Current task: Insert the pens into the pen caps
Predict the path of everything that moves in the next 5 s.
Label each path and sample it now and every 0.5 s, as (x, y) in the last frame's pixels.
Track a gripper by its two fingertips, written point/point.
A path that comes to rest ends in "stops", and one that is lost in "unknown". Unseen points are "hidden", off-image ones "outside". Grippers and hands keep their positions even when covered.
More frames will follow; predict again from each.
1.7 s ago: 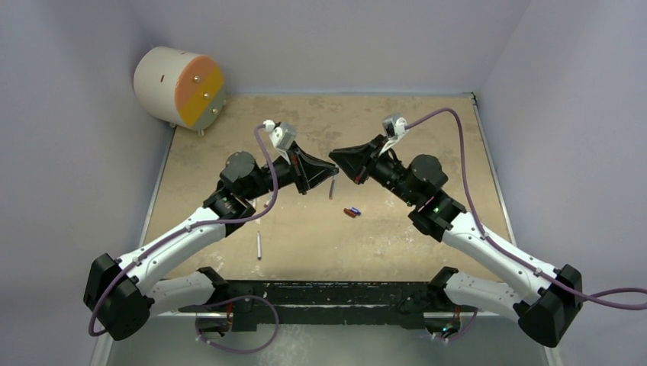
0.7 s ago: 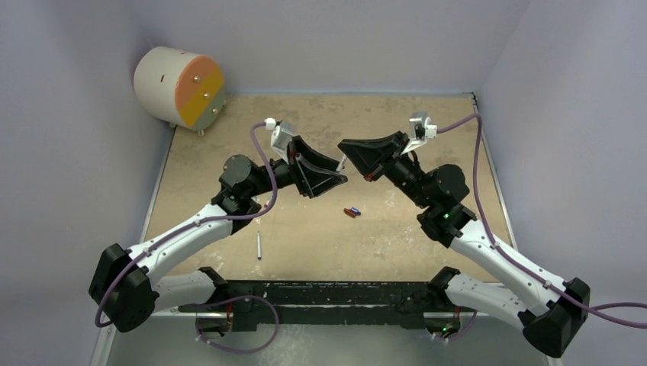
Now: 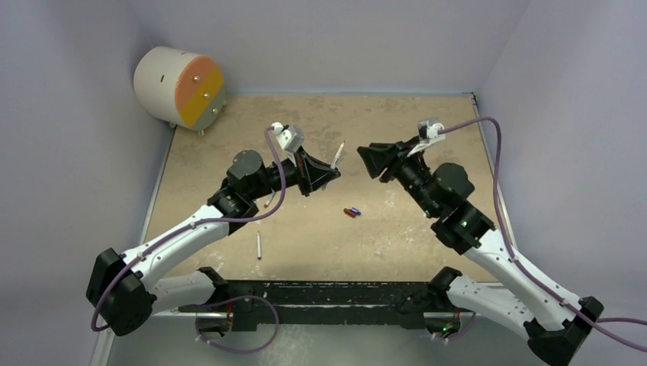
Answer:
white pen with red tip: (334, 166) (331, 168) (330, 170) (330, 171) (330, 171) (330, 172) (328, 172) (325, 173) (309, 159) (289, 146) (279, 142)
red pen cap: (350, 212) (350, 212) hidden hidden hidden hidden (346, 204) (341, 199) (340, 198) (340, 198) hidden
robot's left gripper: (338, 170)/(340, 172) (335, 171)/(336, 172) (332, 175)/(334, 176) (332, 176)/(333, 178) (332, 176)/(334, 178) (332, 177)/(334, 178) (331, 178)/(332, 180) (328, 178)/(329, 180) (318, 167)/(320, 169) (290, 146)/(293, 146) (285, 144)/(287, 145)
robot's right gripper: (358, 147)/(367, 144) (349, 203)/(352, 202) (344, 213)/(349, 211) (342, 213)/(348, 210) (344, 212)/(352, 208) (352, 214)/(352, 214) (352, 208)/(352, 208) (345, 191)/(345, 191) (341, 175)/(350, 173) (327, 192)/(343, 193) (333, 195)/(343, 198)

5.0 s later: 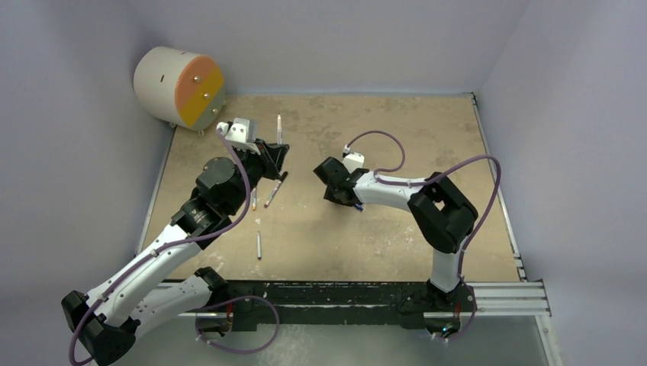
white pen with red tip: (279, 142) (280, 142) (289, 145) (315, 159) (331, 169) (334, 169) (335, 167) stops
red pen cap: hidden hidden hidden (362, 125) (357, 120) (348, 121) (345, 124) (346, 126) (346, 129) stops
robot's left gripper: (285, 144)/(287, 145) (285, 144)/(288, 145) (287, 145)/(289, 146) (331, 166)/(332, 168) (341, 175)/(341, 177) (344, 174)/(344, 176) (344, 172)/(345, 174) stops
robot's right gripper: (333, 195)/(342, 197) (337, 195)/(340, 196) (344, 191)/(346, 192) (361, 138)/(363, 139) (358, 116)/(360, 115) (344, 121)/(346, 120) (345, 123)/(347, 121) (346, 123)/(348, 122) (344, 129)/(345, 127) stops

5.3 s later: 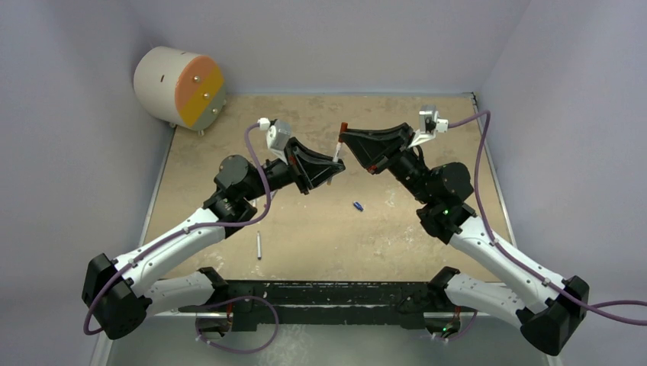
white pen with red tip: (335, 160) (337, 156) (341, 159) (345, 167) (346, 171) (344, 169) (343, 167) (342, 165) (342, 172) (342, 174) hidden
red pen cap: (343, 132) (345, 131) (351, 136) (356, 148) (358, 155) (356, 151) (354, 147) (351, 146) (352, 154) (353, 157) hidden
robot's left gripper: (343, 162)/(344, 165) (346, 156)/(347, 159) (349, 161)/(350, 163) (352, 174)/(353, 176) (352, 175)/(353, 178) (351, 174)/(351, 177) (350, 169)/(351, 172) (349, 166)/(350, 169) (348, 174)/(349, 177) (352, 175)/(353, 178) (330, 168)/(332, 170)
robot's right gripper: (343, 132)/(344, 130) (342, 131)/(343, 130) (351, 134)/(352, 132) (351, 136)/(359, 127) (352, 134)/(360, 126) (352, 132)/(352, 131) (341, 130)/(343, 129) (337, 131)/(339, 129) (341, 144)/(342, 143) (347, 141)/(348, 140) (406, 138)/(422, 135)

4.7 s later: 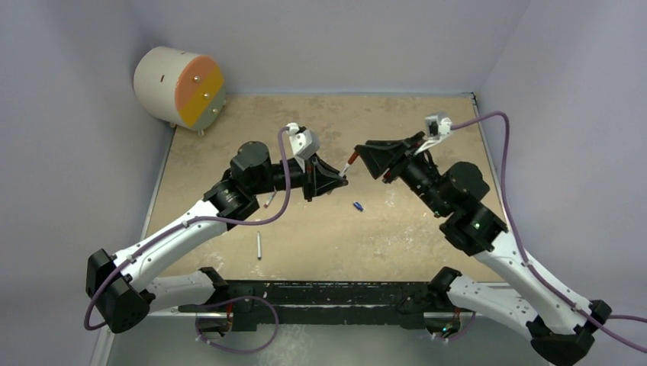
white pen with red tip: (342, 175) hidden hidden (256, 190) stops
red pen cap: (354, 157) hidden hidden hidden hidden hidden hidden hidden hidden hidden (261, 177)
robot's left gripper: (346, 177)/(347, 179) (309, 170)/(311, 171) (274, 183)/(277, 184) (265, 191)/(269, 192) (264, 189)/(270, 191) (296, 180)/(298, 180) (285, 180)/(286, 180) (278, 180)/(280, 180) (270, 187)/(272, 187) (270, 181)/(271, 181) (268, 160)/(278, 159)
robot's right gripper: (359, 144)/(367, 140) (392, 148)/(408, 146) (361, 171)/(377, 167) (358, 173)/(373, 168) (362, 176)/(377, 171) (364, 176)/(379, 171) (366, 175)/(381, 171) (365, 179)/(380, 175) (363, 179)/(378, 175) (363, 179)/(378, 175) (351, 184)/(367, 178)

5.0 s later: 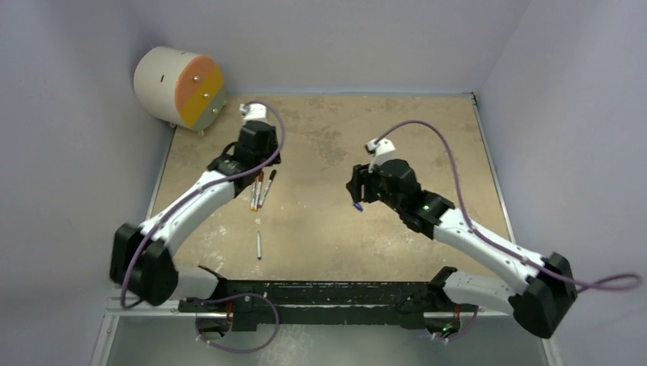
white pen with blue tip: (259, 245) (259, 245) (259, 245) (259, 245) (263, 246) (317, 197) (338, 150) (335, 143) (331, 147) (332, 148) (336, 157)
robot's left gripper: (262, 151)/(275, 150) (185, 160)/(203, 147) (171, 167)/(188, 152) (167, 167)/(185, 151) (172, 166)/(190, 151) (227, 150)/(245, 142) (309, 150)/(313, 155) (318, 156)/(314, 169) (336, 154)/(334, 167) (338, 149)/(338, 151) (345, 161)/(345, 163)
robot's right gripper: (346, 186)/(362, 180) (276, 222)/(290, 215) (252, 242)/(262, 237) (249, 242)/(258, 238) (262, 240)/(262, 240) (314, 196)/(314, 196) (343, 135)/(343, 135) (337, 136)/(337, 136) (332, 140)/(332, 140) (334, 141)/(334, 141) (325, 139)/(332, 131)

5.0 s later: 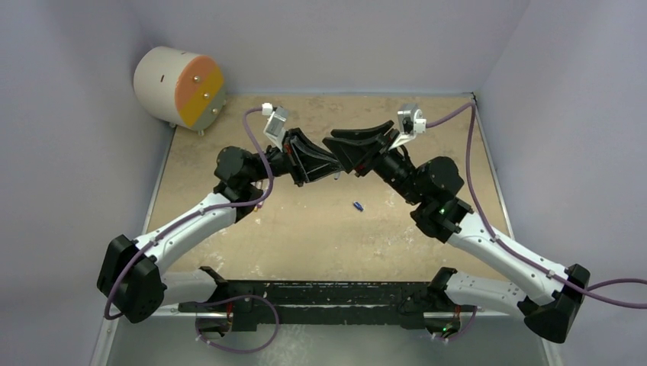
white pen with blue tip: (337, 158) (338, 159) (338, 160) (338, 161) (336, 162) (333, 163) (328, 164) stops
robot's left gripper: (345, 162)/(345, 164) (344, 163)/(344, 164) (344, 159)/(343, 162) (344, 158)/(343, 164) (346, 165)/(345, 167) (344, 162)/(345, 164) (336, 161)/(337, 163) (329, 165)/(330, 167) stops
robot's right gripper: (325, 137)/(331, 131) (329, 140)/(334, 135) (334, 142)/(334, 142) (331, 143)/(331, 143) (329, 146)/(329, 145) (360, 145)/(375, 138) (354, 204)/(354, 204) (344, 192)/(356, 187) (345, 201)/(356, 196) (349, 206)/(357, 202) (355, 203)/(357, 203)

